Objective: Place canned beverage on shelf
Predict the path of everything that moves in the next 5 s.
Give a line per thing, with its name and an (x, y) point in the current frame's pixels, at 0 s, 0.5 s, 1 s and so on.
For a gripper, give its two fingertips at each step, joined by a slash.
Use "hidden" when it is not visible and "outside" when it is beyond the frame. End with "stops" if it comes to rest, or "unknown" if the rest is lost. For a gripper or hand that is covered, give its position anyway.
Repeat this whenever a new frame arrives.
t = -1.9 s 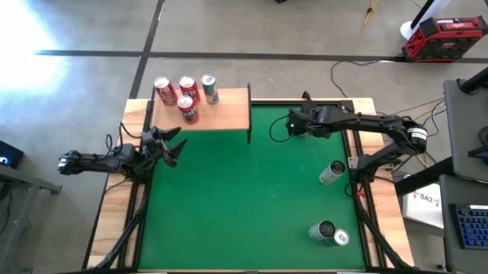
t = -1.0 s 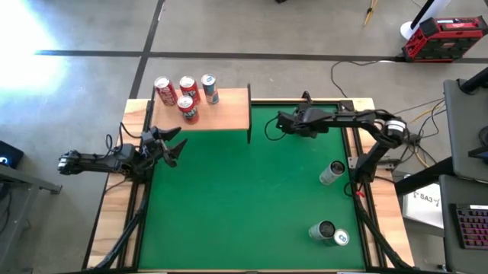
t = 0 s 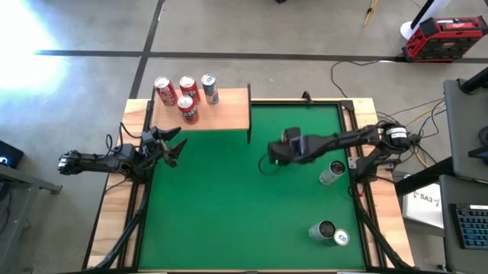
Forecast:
robot's right gripper: (276, 143)/(289, 142) (247, 164)/(260, 159) (226, 167)/(238, 160) (220, 166)/(233, 159) (219, 169)/(234, 159) (231, 177)/(247, 167) (253, 173)/(271, 168) (287, 162)/(306, 159) (311, 157)/(331, 160) (321, 156)/(340, 162) (314, 156)/(334, 159)

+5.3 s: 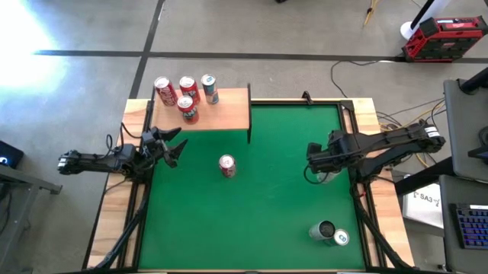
robot's right gripper: (316, 156)/(335, 160) (321, 165)/(341, 171) (319, 167)/(339, 174) (320, 167)/(333, 172) (294, 166)/(307, 167) (263, 160)/(276, 158) (246, 158)/(258, 154) (243, 159)/(255, 154) (245, 159)/(259, 154) (248, 169)/(266, 162) (270, 178)/(290, 178)

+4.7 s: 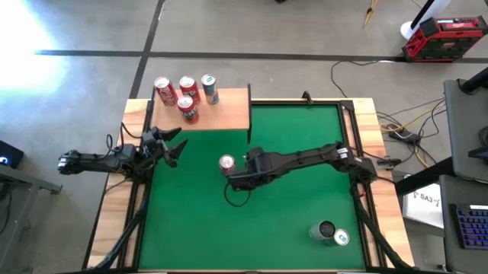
robot's right gripper: (250, 173)/(269, 168) (283, 186)/(303, 187) (291, 185)/(312, 189) (298, 200)/(319, 205) (310, 213)/(332, 217) (312, 218)/(334, 219) (313, 232)/(335, 235) (311, 234)/(333, 236) (313, 238)/(335, 241) (313, 235)/(335, 238) (309, 233)/(331, 236)

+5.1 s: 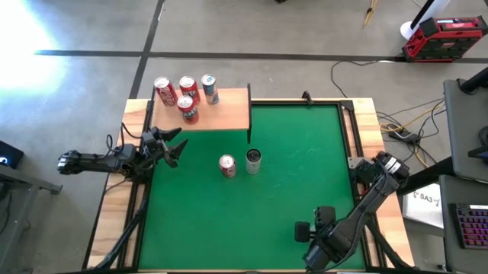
silver can with black lid: hidden hidden hidden (264, 193) (255, 180) (254, 179) (254, 179) hidden (254, 179) stops
robot's right gripper: (308, 235)/(330, 237) (312, 233)/(326, 235) (287, 218)/(300, 218) (262, 195)/(275, 194) (249, 178)/(262, 176) (247, 178)/(261, 176) (245, 179)/(261, 176) (251, 201)/(270, 195) (276, 247)/(297, 244) (307, 255)/(331, 259) (333, 246)/(357, 252)

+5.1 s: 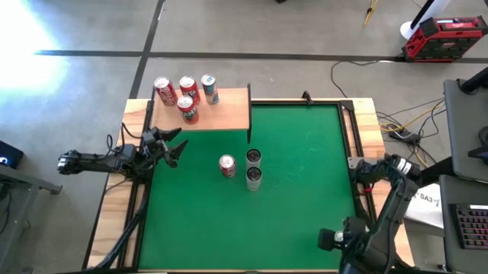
green can with silver lid: (337, 239) (337, 239) (336, 239) hidden hidden hidden hidden hidden hidden hidden (245, 198)
robot's right gripper: (332, 244)/(355, 251) (329, 239)/(351, 244) (330, 245)/(343, 248) (294, 227)/(306, 228) (261, 210)/(273, 208) (248, 198)/(260, 195) (242, 199)/(254, 196) (241, 201)/(252, 196) (241, 200)/(252, 194) (239, 202)/(250, 196) (238, 205)/(257, 197)

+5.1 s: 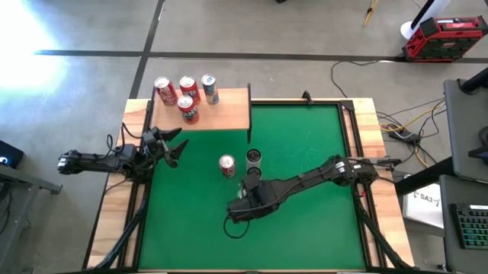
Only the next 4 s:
silver can with black lid: (253, 161) hidden hidden (253, 161) (253, 161) (252, 160) (251, 152) (252, 146) (243, 153)
robot's right gripper: (241, 202)/(261, 194) (244, 165)/(264, 161) (245, 155)/(265, 155) (244, 155)/(264, 156) (246, 154)/(260, 155) (245, 154)/(257, 155) (245, 143)/(257, 142) (249, 132)/(261, 132) (237, 142)/(249, 141)

